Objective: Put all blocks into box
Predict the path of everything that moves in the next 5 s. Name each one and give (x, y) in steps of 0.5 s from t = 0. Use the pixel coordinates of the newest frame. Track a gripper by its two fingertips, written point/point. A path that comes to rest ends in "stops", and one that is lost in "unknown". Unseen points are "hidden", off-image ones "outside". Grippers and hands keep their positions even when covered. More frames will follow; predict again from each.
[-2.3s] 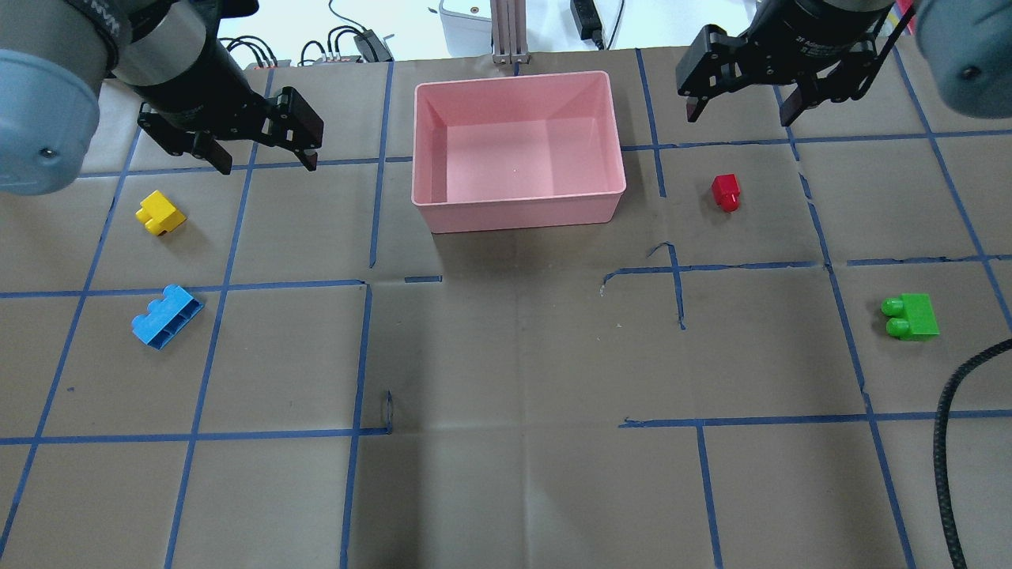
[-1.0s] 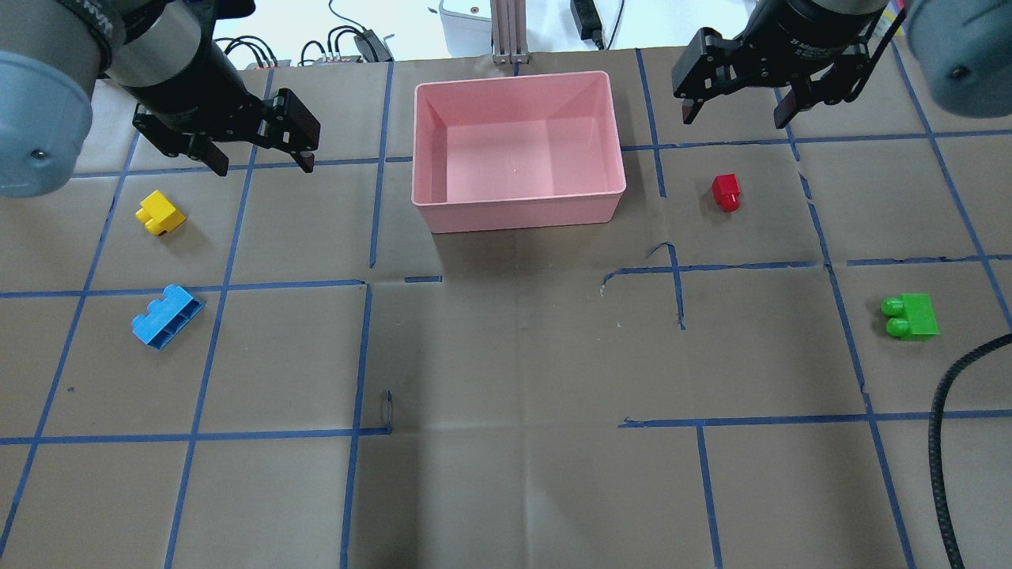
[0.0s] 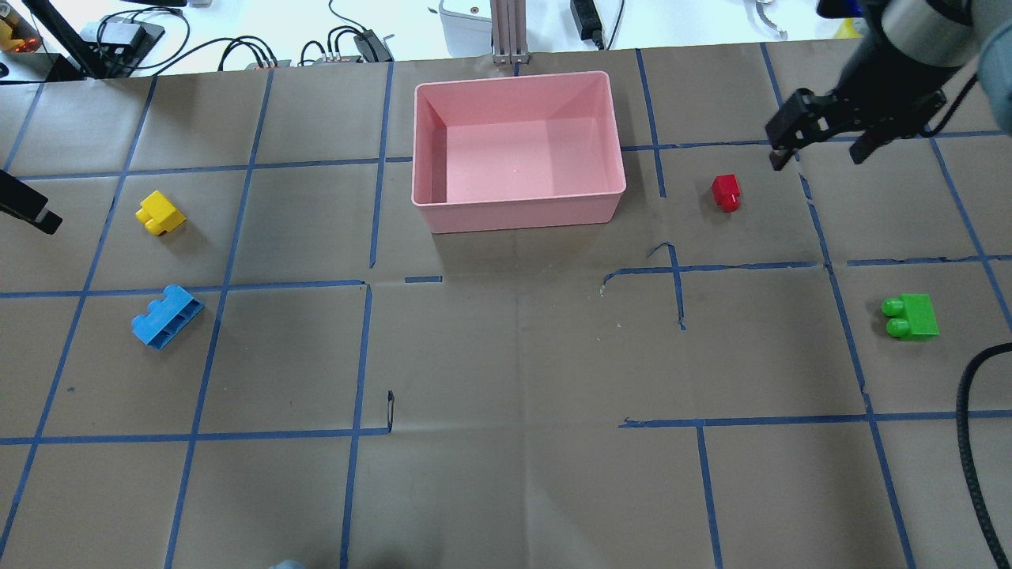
blue block: (166, 316) (166, 316) (166, 316) (166, 316) (166, 316) (166, 316) (160, 308) (104, 234) (125, 157) (236, 70) (353, 42)
green block: (911, 316) (911, 316) (911, 316) (911, 316) (911, 316) (911, 316) (911, 316) (911, 316) (911, 316) (917, 313) (938, 297)
robot's left gripper: (0, 213)/(59, 229) (51, 231)/(83, 268) (105, 253)/(133, 288) (150, 274)/(177, 306) (163, 292)/(190, 323) (162, 295)/(188, 325) (156, 287)/(175, 307) (95, 222)/(124, 237) (111, 142)/(147, 142) (217, 56)/(254, 49) (361, 37)/(398, 29)
robot's right gripper: (776, 164)/(850, 159) (876, 209)/(943, 204) (875, 260)/(938, 258) (882, 290)/(943, 293) (881, 296)/(940, 298) (880, 307)/(940, 308) (889, 317)/(950, 320) (887, 317)/(947, 320) (884, 320)/(941, 323) (890, 323)/(929, 325) (915, 297)/(956, 299)

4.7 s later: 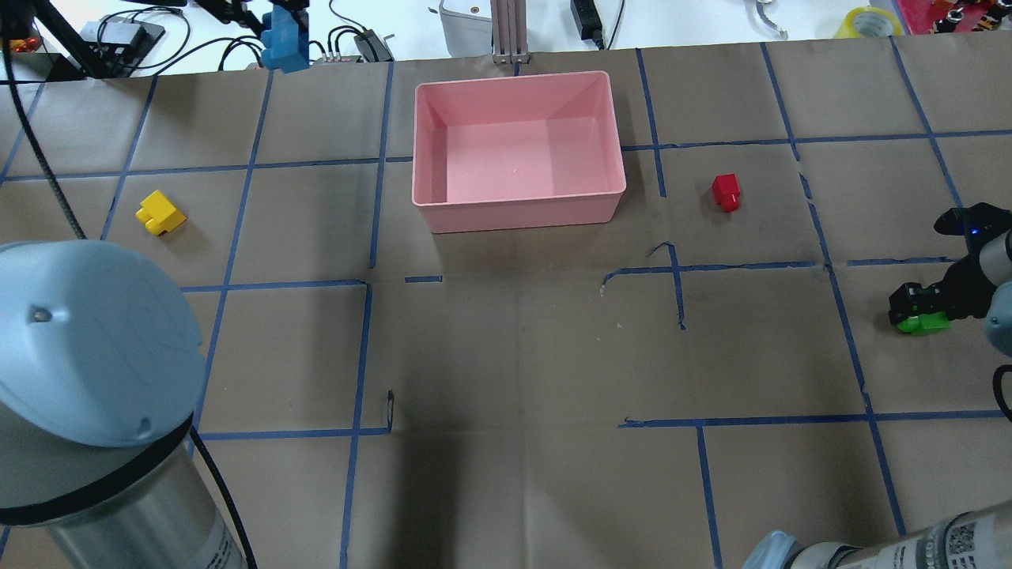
blue block: (285, 38) (391, 44) (475, 111) (488, 143) (493, 146) stops
green block: (920, 311) (948, 289) (984, 228) (929, 179) (801, 144) (674, 109) (585, 110) (543, 153) (503, 194) stops
robot's left gripper: (264, 37)/(302, 29) (401, 58)/(438, 51) (458, 103)/(492, 98) (440, 106)/(489, 99) (316, 54)/(378, 45) (171, 49)/(235, 38) (68, 78)/(131, 67) (34, 133)/(91, 108) (43, 185)/(91, 148) (95, 189)/(137, 153) (134, 210)/(173, 176)
robot's right gripper: (895, 318)/(934, 320) (930, 285)/(972, 286) (964, 232)/(1008, 230) (895, 188)/(938, 179) (821, 158)/(864, 151) (662, 134)/(701, 122) (544, 100)/(577, 83) (507, 119)/(538, 103) (481, 119)/(524, 98) (532, 123)/(581, 105) (683, 127)/(743, 113)

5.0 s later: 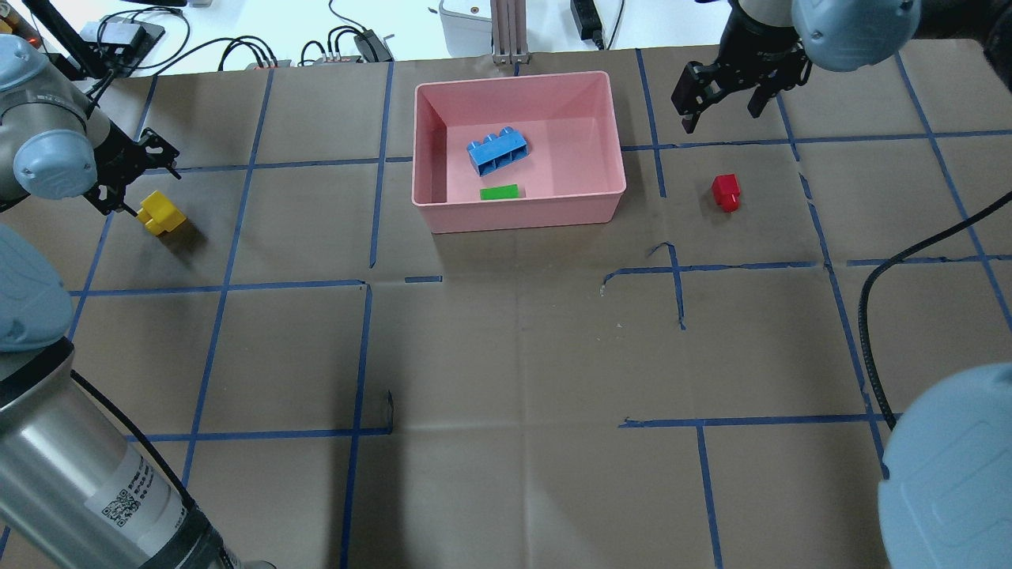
yellow block: (160, 213) (160, 213) (160, 213) (159, 211) (155, 202) (143, 151) (176, 98) (330, 68) (426, 86) (450, 98) (452, 129)
red block: (726, 193) (726, 193) (726, 193) (726, 193) (726, 193) (728, 193) (739, 185) (774, 176) (821, 183) (841, 185) (784, 185)
robot's left gripper: (134, 211)/(174, 177) (135, 228)/(174, 194) (136, 236)/(174, 202) (149, 230)/(175, 206) (150, 221)/(174, 198) (120, 167)/(148, 143) (174, 96)/(209, 78) (314, 76)/(350, 66) (409, 89)/(444, 85) (433, 99)/(470, 97) (409, 78)/(465, 76)
robot's right gripper: (686, 128)/(747, 115) (715, 156)/(775, 152) (707, 180)/(762, 179) (704, 189)/(756, 189) (705, 193)/(753, 193) (712, 196)/(741, 196) (728, 184)/(749, 183) (753, 181)/(776, 181) (802, 190)/(830, 188) (815, 191)/(845, 187) (757, 191)/(788, 191)

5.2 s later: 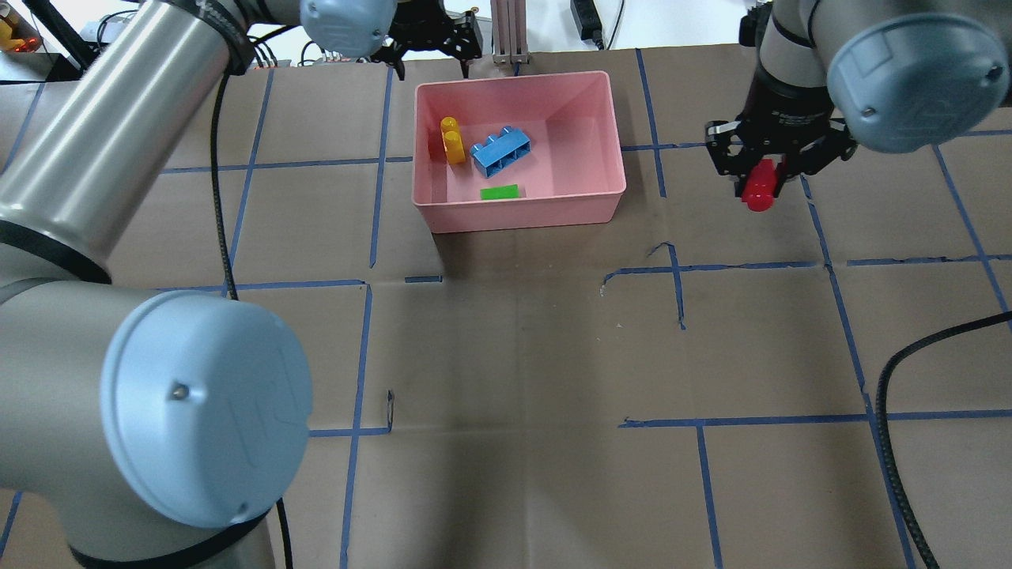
red block: (761, 185) (605, 142) (574, 154) (547, 167) (565, 177) stops
robot's left gripper: (370, 71)/(430, 68) (281, 88)/(349, 90) (246, 161)/(320, 164) (226, 168)/(301, 176) (224, 163)/(301, 170) (226, 167)/(303, 174) (226, 161)/(302, 169) stops
robot's right gripper: (708, 191)/(736, 193) (589, 143)/(613, 146) (518, 102)/(541, 103) (499, 104)/(558, 106) (499, 105)/(559, 107) (521, 120)/(585, 117) (564, 180)/(641, 173) (631, 244)/(722, 237) (707, 246)/(801, 242) stops

